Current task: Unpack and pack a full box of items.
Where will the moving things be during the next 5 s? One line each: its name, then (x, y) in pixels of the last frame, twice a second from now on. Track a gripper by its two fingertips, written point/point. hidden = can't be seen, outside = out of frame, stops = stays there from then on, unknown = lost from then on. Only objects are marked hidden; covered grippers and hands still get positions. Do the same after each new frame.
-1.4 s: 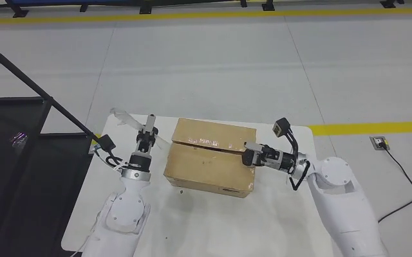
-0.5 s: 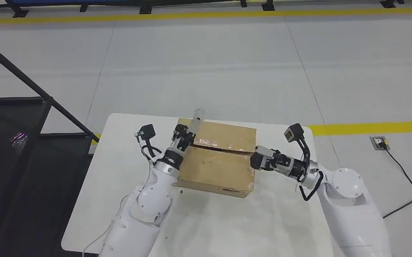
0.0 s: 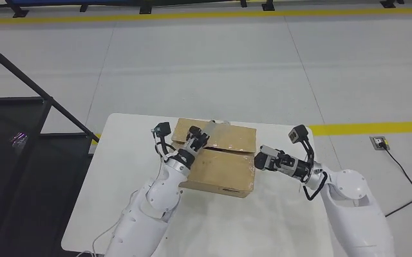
clear tape strip: (214, 127) (212, 137) (209, 146) (207, 154) (207, 154) (207, 154) (207, 154) (207, 154) (205, 153) (203, 153) (201, 152)
robot's left gripper: (197, 130)/(214, 122) (197, 125)/(214, 119) (160, 126)/(165, 119) (156, 128)/(159, 121) (154, 130)/(156, 122) (154, 131)/(155, 123) (153, 130)/(154, 122) (152, 130)/(152, 122) (146, 131)/(145, 123) (142, 139)/(141, 127) (151, 150)/(154, 135)
robot's right gripper: (262, 147)/(255, 159) (261, 145)/(256, 153) (245, 149)/(251, 164) (241, 142)/(246, 161) (245, 142)/(251, 155) (244, 142)/(253, 158) (238, 141)/(247, 158) (234, 145)/(245, 162) (235, 156)/(235, 156) (230, 147)/(230, 147) (226, 142)/(226, 142)

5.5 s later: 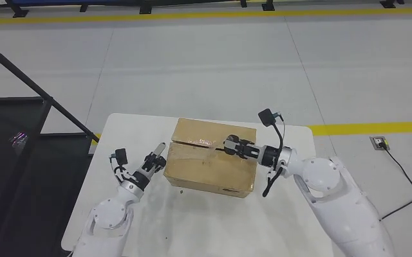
robot's left gripper: (161, 158)/(163, 143) (161, 149)/(145, 134) (171, 149)/(161, 131) (171, 151)/(162, 133) (158, 145)/(139, 128) (153, 154)/(142, 139) (163, 154)/(165, 143) (168, 154)/(170, 149) (163, 155)/(166, 150) (167, 153)/(169, 150) (166, 153)/(169, 150)

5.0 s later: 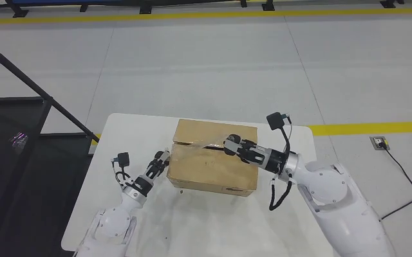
clear tape strip: (198, 145) (198, 145) (198, 145) (199, 145) (200, 142) (202, 140) (205, 141) (205, 141) (204, 142) (205, 143) (209, 145)
robot's left gripper: (166, 153)/(169, 150) (167, 154)/(169, 150) (167, 153)/(169, 151) (164, 150)/(164, 150) (162, 147)/(162, 147) (163, 141)/(163, 141) (168, 139)/(168, 139) (163, 145)/(166, 136) (157, 146)/(159, 138) stops
robot's right gripper: (223, 142)/(223, 142) (223, 142)/(223, 142) (223, 141)/(224, 141) (225, 139)/(225, 139) (227, 138)/(227, 138) (236, 135)/(236, 135) (241, 139)/(241, 139) (241, 141)/(241, 141) (241, 143)/(241, 144) (243, 145)/(243, 145) (244, 148)/(244, 148)

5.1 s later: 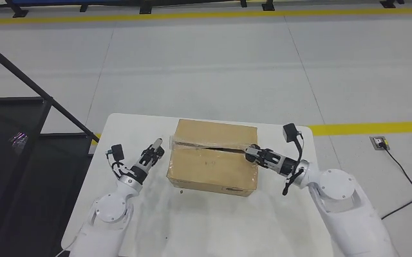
robot's left gripper: (158, 147)/(160, 138) (157, 140)/(157, 132) (179, 137)/(179, 127) (185, 138)/(184, 126) (186, 141)/(187, 129) (187, 142)/(188, 130) (188, 142)/(188, 130) (187, 142)/(188, 130) (187, 142)/(188, 130) (173, 141)/(171, 129) (165, 144)/(161, 131)
robot's right gripper: (245, 149)/(245, 149) (246, 150)/(246, 150) (244, 150)/(244, 150) (243, 151)/(243, 151) (240, 149)/(245, 155) (243, 145)/(252, 158) (259, 129)/(261, 143) (224, 139)/(225, 141) (224, 148)/(224, 148) (230, 150)/(230, 150) (229, 150)/(229, 150)

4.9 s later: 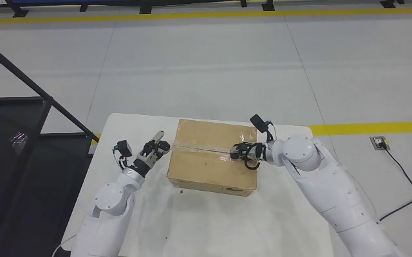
brown cardboard box: (214, 157) (215, 157) (218, 157) (218, 157) (218, 157) (219, 158) (220, 158) (221, 158) (224, 158) (226, 159) (228, 159)
clear tape strip: (212, 150) (214, 150) (216, 150) (217, 150) (217, 150) (218, 151) (219, 151) (220, 152) (222, 152) (225, 152) (226, 152)
robot's left gripper: (165, 143)/(161, 130) (170, 146)/(167, 133) (172, 146)/(169, 133) (173, 147)/(170, 134) (173, 146)/(170, 134) (172, 146)/(168, 134) (174, 148)/(170, 135) (175, 147)/(172, 135) (177, 148)/(174, 135) (176, 148)/(173, 135) (170, 148)/(166, 135)
robot's right gripper: (229, 150)/(230, 150) (228, 150)/(228, 150) (217, 150)/(217, 150) (197, 145)/(197, 145) (181, 144)/(181, 144) (185, 145)/(185, 145) (197, 145)/(197, 146) (208, 146)/(209, 146) (229, 148)/(229, 148) (249, 148)/(249, 148) (261, 146)/(261, 146)

